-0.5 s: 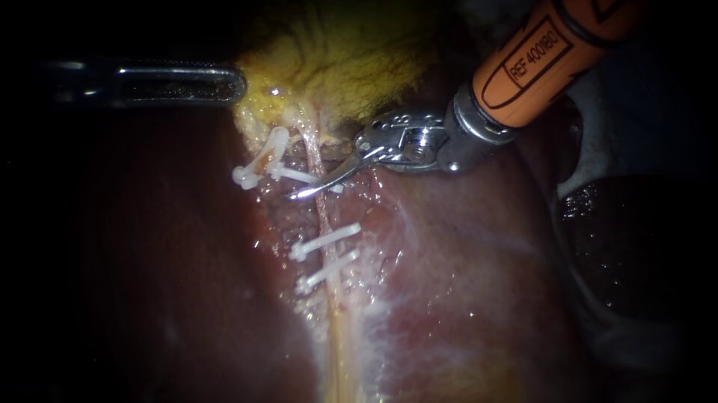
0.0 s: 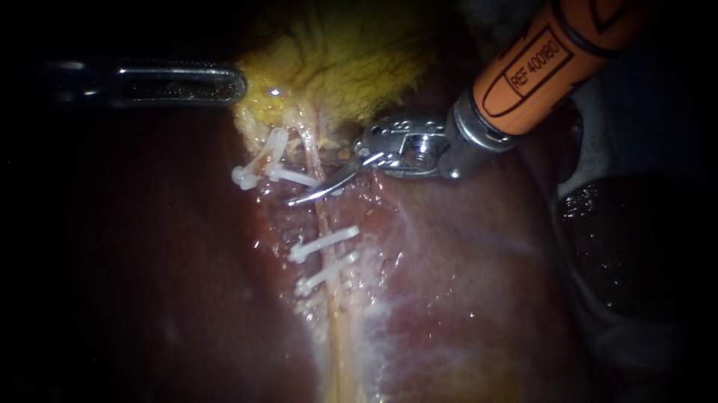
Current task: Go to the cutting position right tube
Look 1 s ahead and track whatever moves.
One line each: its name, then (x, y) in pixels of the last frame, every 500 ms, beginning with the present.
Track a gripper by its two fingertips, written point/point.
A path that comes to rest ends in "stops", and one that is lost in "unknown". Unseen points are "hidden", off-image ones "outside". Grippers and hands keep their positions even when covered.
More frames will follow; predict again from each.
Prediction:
right gripper: (287, 204)/(287, 177) (291, 261)/(268, 210) (279, 243)/(252, 204)

